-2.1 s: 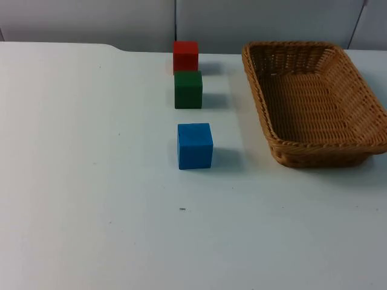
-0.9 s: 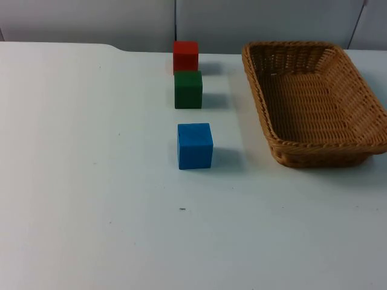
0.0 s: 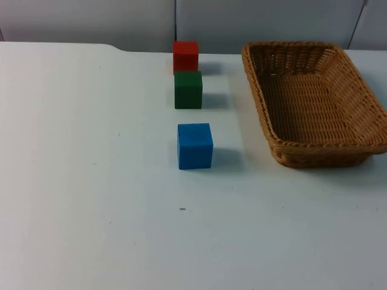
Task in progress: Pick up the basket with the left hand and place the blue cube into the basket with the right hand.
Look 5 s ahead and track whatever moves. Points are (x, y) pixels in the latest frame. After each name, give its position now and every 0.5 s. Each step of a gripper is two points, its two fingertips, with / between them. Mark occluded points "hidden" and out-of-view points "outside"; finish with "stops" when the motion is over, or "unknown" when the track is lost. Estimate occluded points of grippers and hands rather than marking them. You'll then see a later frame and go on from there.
brown wicker basket: (314, 104) (314, 104) (314, 104) (314, 104) (314, 104) (314, 104) (314, 104) (314, 104) (317, 101) (329, 88) (338, 77)
robot's left gripper: outside outside outside outside (246, 45)/(306, 37) (242, 97)/(296, 97) (236, 125)/(288, 127) (246, 126)/(298, 128) (247, 136)/(291, 136) (273, 136)/(280, 135) (278, 57)/(285, 55)

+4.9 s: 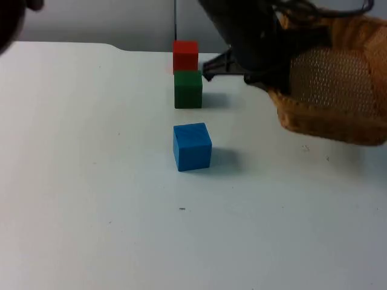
brown wicker basket: (338, 77) hidden (195, 0) (115, 82) (59, 145) (65, 132) (53, 121) (41, 109) (29, 96) (27, 93) (27, 92)
robot's left gripper: (283, 87)/(290, 85) outside outside outside outside outside outside outside outside stops
robot's right gripper: outside outside outside outside outside outside outside outside (229, 86)/(293, 77) (166, 118)/(221, 108) (160, 152)/(213, 145)

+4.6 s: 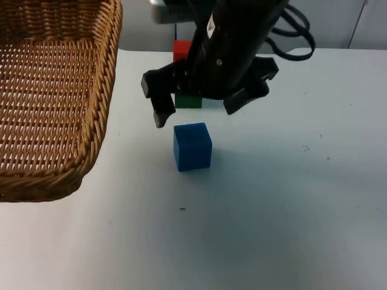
brown wicker basket: (27, 93) (27, 92) (27, 90) (26, 91) (26, 101) (29, 117) (34, 120) (33, 118) (33, 119) (33, 119) (33, 137)
blue cube: (192, 147) (192, 147) (198, 132) (203, 64) (167, 13) (77, 9) (34, 50) (42, 96) (41, 104) (40, 105) (44, 122)
robot's right gripper: (163, 125)/(218, 115) (160, 155)/(213, 148) (181, 155)/(209, 152) (183, 120)/(212, 117) outside outside outside/(40, 51) (18, 107)/(54, 95) (11, 122)/(66, 102) outside outside

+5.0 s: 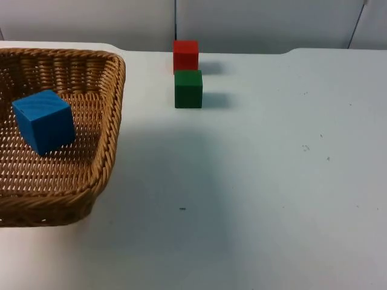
brown wicker basket: (33, 137) (30, 136) (38, 152) (36, 156) (33, 157) stops
blue cube: (44, 122) (40, 123) (50, 139) (50, 145) (47, 147) stops

